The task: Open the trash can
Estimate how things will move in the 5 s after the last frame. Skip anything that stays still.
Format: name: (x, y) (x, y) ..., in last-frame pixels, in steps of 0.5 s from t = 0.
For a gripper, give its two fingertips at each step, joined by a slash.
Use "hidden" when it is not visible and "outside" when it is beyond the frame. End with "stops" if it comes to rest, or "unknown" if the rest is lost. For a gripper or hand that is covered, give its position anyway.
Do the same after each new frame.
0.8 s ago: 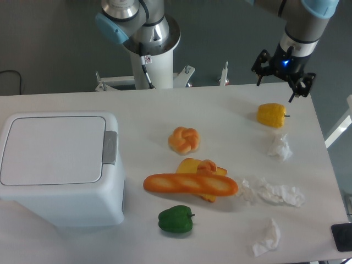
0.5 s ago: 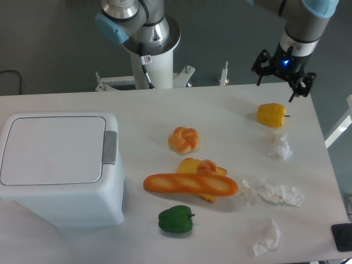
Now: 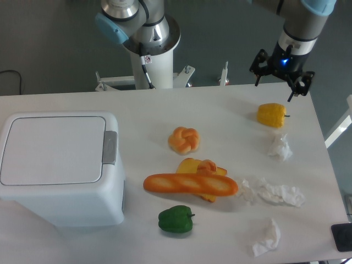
gripper: (289, 99)/(259, 85) (274, 89)/(240, 81) (253, 96)/(217, 93) (236, 110)/(199, 111) (224, 123)/(187, 126) (194, 136)/(154, 140) (164, 148)/(123, 148) (156, 152)/(116, 152) (150, 151)/(110, 150) stops

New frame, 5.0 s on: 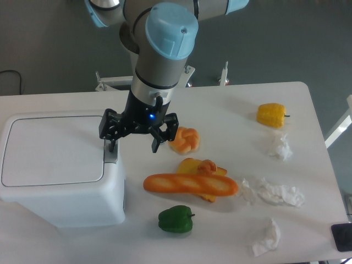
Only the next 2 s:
gripper: (152, 150)/(113, 149) (153, 149)/(114, 148) (157, 149)/(118, 149) (183, 142)/(143, 143) (239, 138)/(202, 133)

